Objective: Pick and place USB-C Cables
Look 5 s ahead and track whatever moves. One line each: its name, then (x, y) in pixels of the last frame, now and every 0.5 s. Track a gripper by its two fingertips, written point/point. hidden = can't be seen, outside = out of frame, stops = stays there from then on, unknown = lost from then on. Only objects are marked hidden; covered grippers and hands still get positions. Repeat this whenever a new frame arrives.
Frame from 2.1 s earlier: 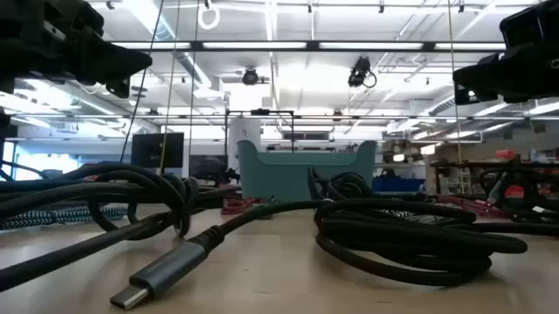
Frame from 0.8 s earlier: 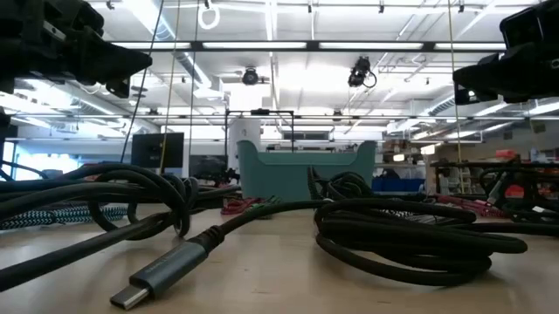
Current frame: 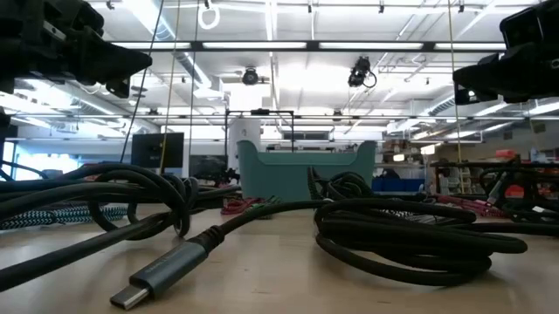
robot's left gripper: (152, 63)/(150, 61) (158, 67)/(157, 64) (162, 57)/(162, 52) stops
robot's right gripper: (455, 78)/(453, 79) (446, 85)/(443, 86) (426, 95)/(425, 95) (433, 58)/(431, 59) outside outside outside (435, 25)/(437, 36) (468, 98)/(471, 104) (512, 135)/(516, 138) (510, 164)/(519, 166)

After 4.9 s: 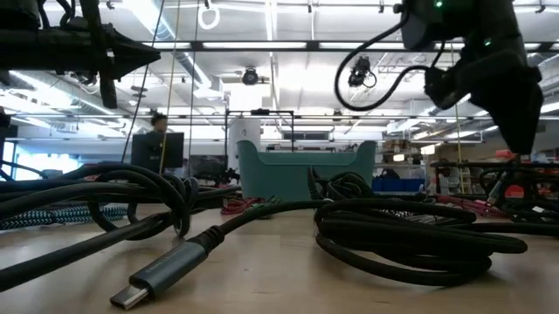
black coiled USB-C cable: (517, 189) (518, 192) (482, 162) (419, 108) (357, 55) (318, 82) (314, 137) (309, 166) (306, 173) hidden hidden
robot's left gripper: (162, 57)/(162, 53) (162, 57)/(162, 53) (162, 57)/(162, 53) (163, 55)/(162, 51) (163, 58)/(163, 54) (163, 67)/(163, 63) (163, 67)/(163, 63) (163, 68)/(163, 64) (163, 69)/(163, 65) (163, 72)/(164, 68) (147, 120)/(147, 119)
robot's right gripper: (516, 155)/(524, 157) (525, 194)/(529, 188) (528, 198)/(528, 197) (410, 93)/(411, 94) (329, 34)/(330, 36) (291, 68)/(291, 70) (299, 137)/(299, 137) (288, 171)/(287, 172) (287, 176)/(285, 176) (273, 122)/(271, 124) outside

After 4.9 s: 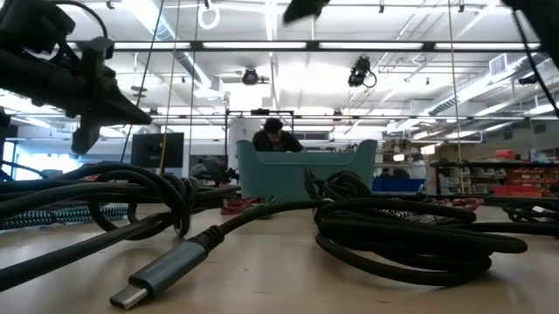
robot's left gripper: (150, 123)/(150, 122) (136, 98)/(136, 98) (84, 135)/(85, 135) (50, 163)/(66, 167) (62, 195)/(87, 202) (33, 195)/(58, 204) (15, 173)/(39, 185) outside/(19, 209) (10, 216)/(15, 218) (138, 141)/(140, 140) outside
robot's right gripper: (288, 10)/(287, 16) outside outside outside outside outside outside outside outside outside outside

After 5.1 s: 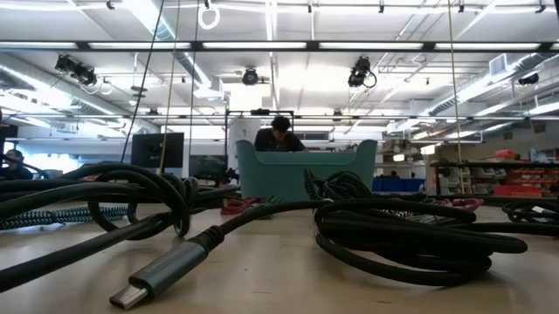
robot's right gripper: outside outside outside outside outside outside (290, 69)/(290, 70) (301, 125)/(301, 126) (322, 166)/(322, 167) (317, 180)/(316, 180) (325, 193)/(324, 194)

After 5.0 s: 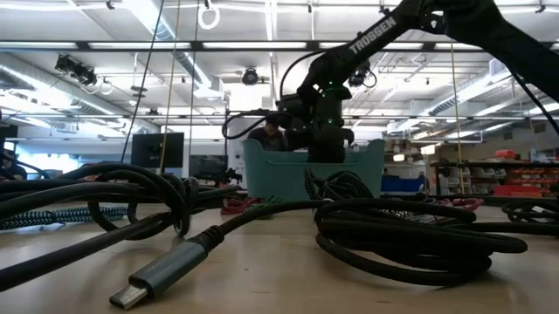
flat black cable bundle: (192, 201) (192, 201) (192, 201) (192, 201) (192, 201) (192, 201) (192, 201) (193, 196) (208, 177) (244, 144) (281, 111)
robot's left gripper: outside outside (182, 15)/outside (152, 87)/(171, 85) (134, 147)/(159, 154) (167, 164)/(196, 166) (162, 190)/(191, 195) (179, 214)/(200, 218) (204, 144)/(206, 144) (235, 115)/(236, 114) (273, 85)/(274, 85)
robot's right gripper: (325, 193)/(324, 194) (298, 142)/(295, 146) (311, 58)/(309, 68) (326, 17)/(324, 29) outside/(333, 12) outside/(332, 11) outside/(331, 11) outside/(331, 10) outside/(333, 11) (350, 11)/(351, 17) outside/(351, 3)

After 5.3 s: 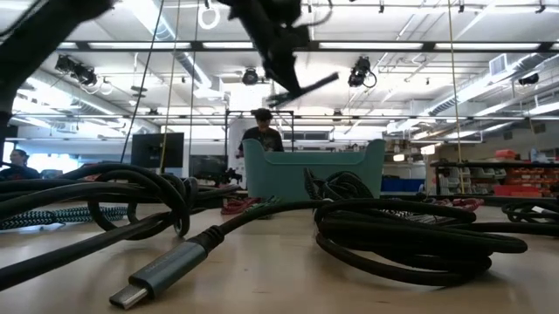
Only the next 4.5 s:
robot's left gripper: (301, 97)/(301, 96) (311, 148)/(311, 148) (297, 173)/(297, 173) (292, 190)/(292, 190) (294, 190)/(294, 191) (296, 189)/(295, 191) (300, 131)/(303, 133) (234, 52)/(241, 49) outside outside
robot's right gripper: outside/(350, 0) outside outside outside outside outside outside outside (352, 58)/(352, 58) (362, 131)/(362, 131)

